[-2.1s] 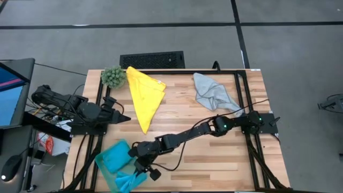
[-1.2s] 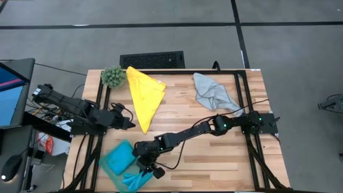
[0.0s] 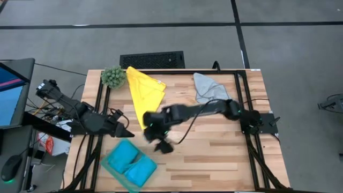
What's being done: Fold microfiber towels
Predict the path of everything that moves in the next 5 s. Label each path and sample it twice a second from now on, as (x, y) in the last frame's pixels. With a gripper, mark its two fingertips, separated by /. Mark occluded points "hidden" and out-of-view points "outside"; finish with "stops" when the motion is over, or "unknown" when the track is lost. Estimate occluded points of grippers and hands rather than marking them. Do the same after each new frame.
robot's left gripper: (135, 136)/(135, 136) (146, 161)/(146, 161) (143, 163)/(143, 163) (136, 164)/(136, 164) (135, 161)/(135, 161) (143, 138)/(143, 138) (148, 97)/(151, 99) (149, 83)/(153, 86) (161, 94)/(164, 97) (160, 97)/(163, 100) (163, 95)/(163, 95)
robot's right gripper: (155, 152)/(150, 144) (190, 122)/(186, 111) (208, 103)/(208, 91) (212, 102)/(213, 90) (211, 98)/(213, 85) (210, 89)/(213, 77) (213, 79)/(218, 69) (215, 70)/(223, 62) (218, 65)/(226, 57) (220, 64)/(228, 55) (210, 68)/(216, 60)

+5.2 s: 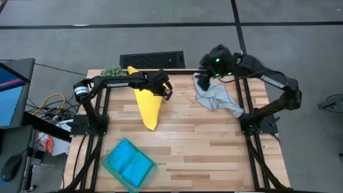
yellow microfiber towel: (148, 96) (150, 94) (150, 93) (150, 93) (157, 85) (167, 71) (173, 54) (175, 65) (177, 88) (176, 104) (177, 107)
robot's left gripper: (164, 90)/(164, 90) (164, 82)/(164, 82) (163, 81)/(163, 81) (163, 81)/(163, 81) (162, 73)/(162, 73) (160, 50)/(160, 50) (151, 27)/(151, 27) (153, 60)/(153, 60) (156, 106)/(156, 106) (153, 125)/(153, 125) (155, 111)/(155, 111)
robot's right gripper: (195, 77)/(200, 68) (178, 95)/(182, 90) (166, 112)/(169, 107) (162, 117)/(165, 112) (172, 110)/(172, 109) (194, 63)/(194, 63) (195, 31)/(195, 31) (195, 63)/(195, 63) (196, 105)/(196, 105) (197, 127)/(198, 127) (196, 113)/(197, 113)

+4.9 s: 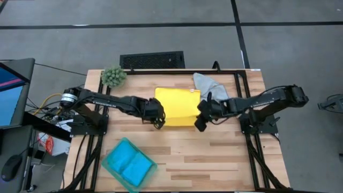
robot's left gripper: (155, 116)/(155, 116) (157, 99)/(157, 99) (157, 94)/(157, 94) (158, 95)/(158, 95) (157, 94)/(157, 94) (158, 88)/(160, 92) (160, 80)/(164, 85) (164, 84)/(166, 89) (160, 98)/(162, 103) (158, 101)/(160, 105) (157, 101)/(160, 106)
robot's right gripper: (197, 117)/(197, 117) (196, 104)/(196, 104) (196, 99)/(196, 99) (197, 101)/(197, 101) (196, 99)/(197, 98) (196, 96)/(199, 95) (192, 90)/(196, 87) (190, 93)/(193, 87) (191, 96)/(194, 91) (193, 90)/(193, 89) (189, 90)/(190, 88)

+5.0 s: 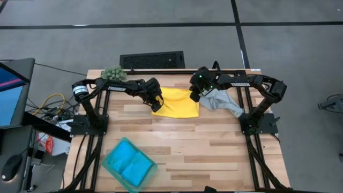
robot's right gripper: (189, 90)/(190, 88) (189, 95)/(191, 90) (191, 91)/(191, 91) (188, 95)/(190, 90) (189, 96)/(190, 94) (192, 91)/(193, 90) (187, 95)/(188, 91) (188, 94)/(188, 92) (190, 91)/(190, 91) (192, 89)/(195, 85) (193, 110)/(195, 105)

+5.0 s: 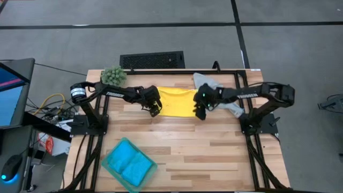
yellow microfiber towel: (177, 102) (177, 106) (177, 109) (177, 112) (177, 112) (178, 112) (180, 112) (181, 99) (180, 95) (179, 120) (181, 124)
robot's left gripper: (154, 106)/(157, 111) (156, 111)/(158, 116) (156, 112)/(159, 118) (158, 116)/(158, 123) (158, 122)/(157, 129) (157, 122)/(157, 127) (156, 120)/(156, 120) (155, 82)/(155, 82) (151, 89)/(151, 89) (154, 125)/(154, 125) (157, 125)/(157, 125)
robot's right gripper: (193, 110)/(195, 105) (196, 121)/(198, 117) (197, 129)/(198, 125) (197, 129)/(198, 124) (197, 129)/(198, 124) (198, 126)/(198, 125) (201, 121)/(201, 121) (206, 80)/(206, 80) (200, 92)/(200, 92) (202, 126)/(202, 126) (205, 126)/(205, 126)

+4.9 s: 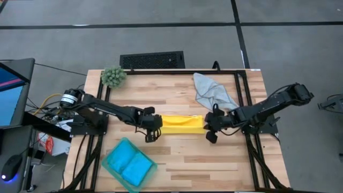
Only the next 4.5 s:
robot's left gripper: (156, 127)/(156, 127) (157, 118)/(157, 118) (157, 117)/(157, 117) (157, 114)/(159, 120) (159, 106)/(163, 113) (167, 117)/(168, 119) (167, 119)/(168, 121) (173, 118)/(174, 120) (171, 121)/(172, 123) (179, 120)/(180, 122)
robot's right gripper: (204, 128)/(204, 128) (203, 118)/(203, 118) (202, 118)/(203, 117) (200, 115)/(202, 111) (191, 118)/(192, 114) (191, 121)/(192, 118) (188, 118)/(189, 115) (180, 123)/(181, 120) (183, 120)/(185, 117) (204, 120)/(209, 117)

